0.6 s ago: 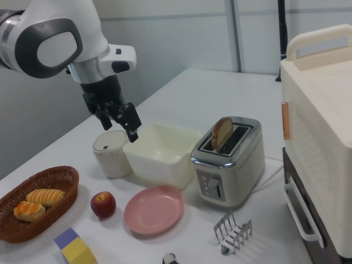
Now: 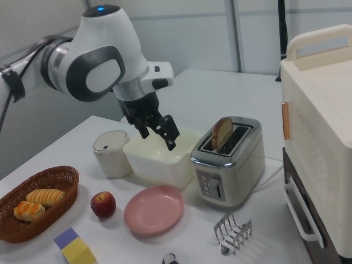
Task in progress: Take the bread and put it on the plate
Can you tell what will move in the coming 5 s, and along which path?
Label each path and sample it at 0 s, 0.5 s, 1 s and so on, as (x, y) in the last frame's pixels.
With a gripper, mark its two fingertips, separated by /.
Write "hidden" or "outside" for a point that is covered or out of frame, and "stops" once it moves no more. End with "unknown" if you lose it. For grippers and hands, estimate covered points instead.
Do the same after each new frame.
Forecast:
slice of bread: (223, 141) (223, 141) (223, 141) (223, 141) (223, 141) (223, 141) (223, 141) (223, 141) (223, 131) (222, 109) (207, 106)
gripper: (171, 148)/(147, 137) (190, 138)/(166, 128) (221, 137)/(197, 131) (230, 132)/(206, 129) (231, 133)/(208, 133) (228, 130)/(206, 131) (227, 131)/(215, 132) (223, 131)/(219, 131) (223, 124)/(221, 124) (220, 101)/(218, 101) (210, 77)/(208, 77)

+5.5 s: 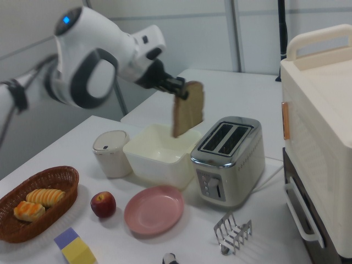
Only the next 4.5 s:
slice of bread: (188, 109) (154, 126) (150, 149) (154, 174) (158, 182) (162, 190) (170, 199) (178, 208) (184, 213) (184, 213)
gripper: (187, 96)/(184, 95) (148, 108)/(145, 107) (151, 144)/(148, 143) (158, 158)/(155, 158) (165, 174)/(162, 174) (166, 175)/(163, 175) (173, 173)/(153, 174) (175, 172)/(151, 173) (175, 170)/(150, 170) (163, 158)/(139, 154)

